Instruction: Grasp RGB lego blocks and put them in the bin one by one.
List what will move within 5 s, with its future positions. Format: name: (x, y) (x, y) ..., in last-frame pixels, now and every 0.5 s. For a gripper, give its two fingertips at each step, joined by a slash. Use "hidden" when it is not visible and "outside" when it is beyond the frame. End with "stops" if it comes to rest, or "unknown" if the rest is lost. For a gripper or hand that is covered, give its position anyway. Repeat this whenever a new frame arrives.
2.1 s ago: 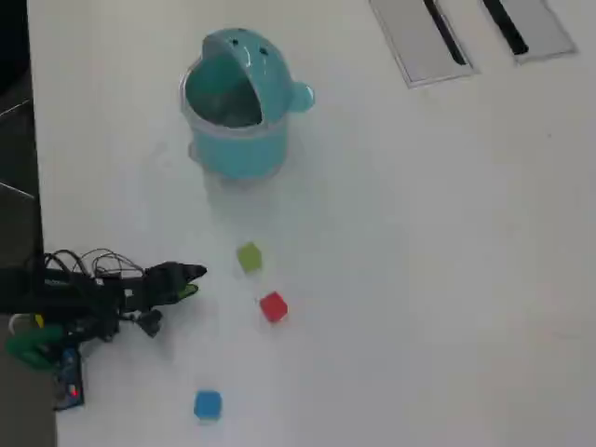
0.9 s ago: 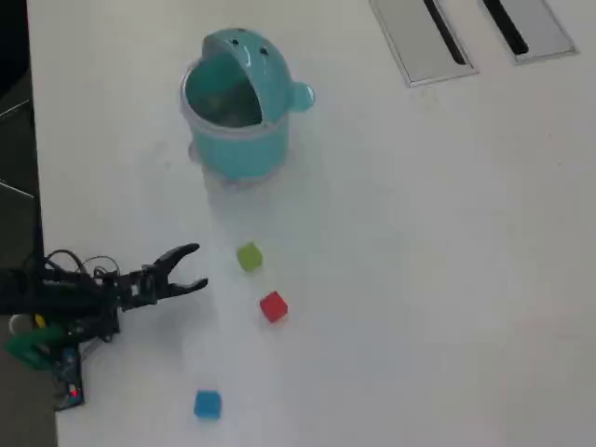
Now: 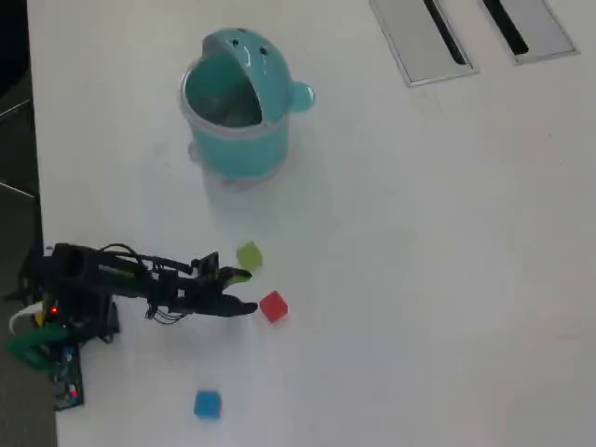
red block: (274, 306) (274, 306) (277, 307) (261, 283) (234, 241) (198, 187) (183, 124) (203, 97) hidden hidden hidden
gripper: (254, 283)/(256, 300) (262, 299)/(265, 314) (283, 304)/(286, 320) (283, 288)/(284, 298) (244, 234)/(248, 244) (208, 176)/(215, 184) (191, 121)/(201, 127) (205, 84)/(215, 88) (218, 78)/(228, 82) (217, 87)/(229, 91) (229, 148)/(239, 156)

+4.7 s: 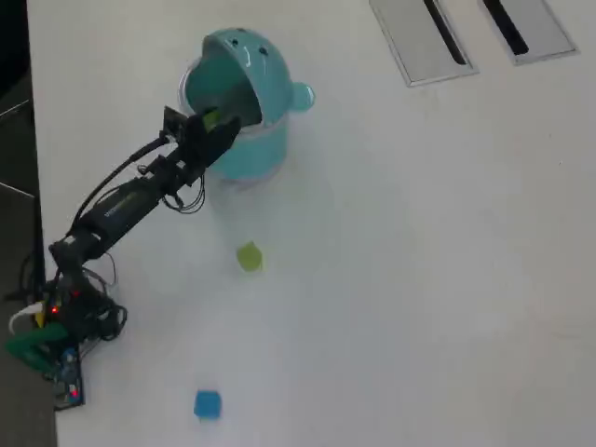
green block: (250, 257) (250, 257) (250, 257) (250, 257) (250, 257) (252, 258) (255, 259) (248, 232) (211, 166) (197, 116) (214, 99)
gripper: (223, 110)/(234, 115) (237, 183)/(245, 193) (234, 235)/(241, 246) (230, 246)/(237, 259) (233, 244)/(241, 257) (242, 251)/(249, 265) (254, 253)/(260, 265) (254, 227)/(259, 235) (215, 157)/(222, 166) (196, 106)/(206, 112) (215, 92)/(224, 97)

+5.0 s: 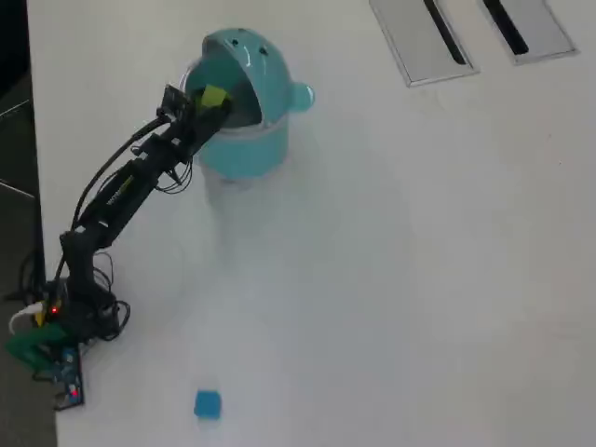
green block: (214, 99) (230, 121) (236, 123) stops
blue block: (208, 404) (208, 404) (208, 404) (208, 404) (208, 404) (208, 404) hidden (208, 404) (207, 402) (216, 391) (226, 374)
gripper: (215, 92)/(224, 97) (215, 89)/(226, 93) (211, 113)/(222, 118) (232, 198)/(239, 209) (247, 271)/(248, 287) (236, 343)/(233, 358) (238, 394)/(233, 410) (228, 400)/(223, 417) (221, 393)/(217, 410) (219, 402)/(215, 413) (241, 369)/(238, 380)

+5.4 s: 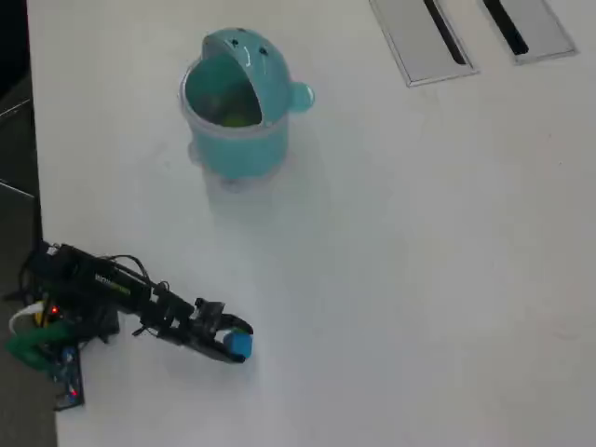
blue block: (238, 345) (217, 255) (195, 166) (204, 103) (220, 93) hidden hidden hidden hidden hidden hidden
gripper: (252, 343)/(248, 354) (239, 252)/(240, 263) (200, 160)/(208, 169) (204, 92)/(214, 97) (222, 77)/(231, 82) (220, 82)/(233, 88) (206, 106)/(220, 115) (210, 144)/(222, 158) (211, 159)/(222, 176) (224, 194)/(230, 209) (216, 227)/(219, 239)

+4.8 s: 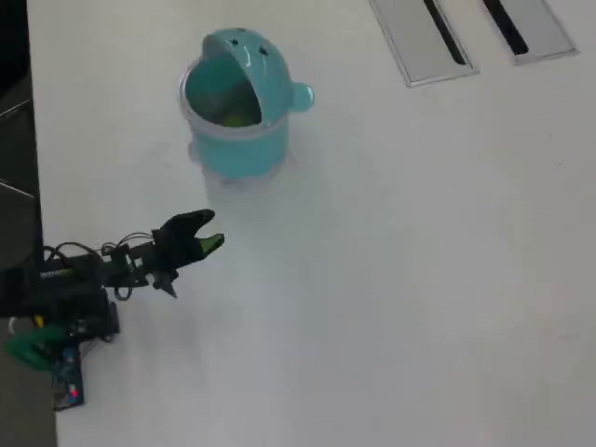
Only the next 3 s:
gripper: (219, 213)/(224, 226) (213, 241)/(214, 252) (203, 254)/(204, 264) (205, 260)/(205, 270) (204, 275)/(197, 286) stops

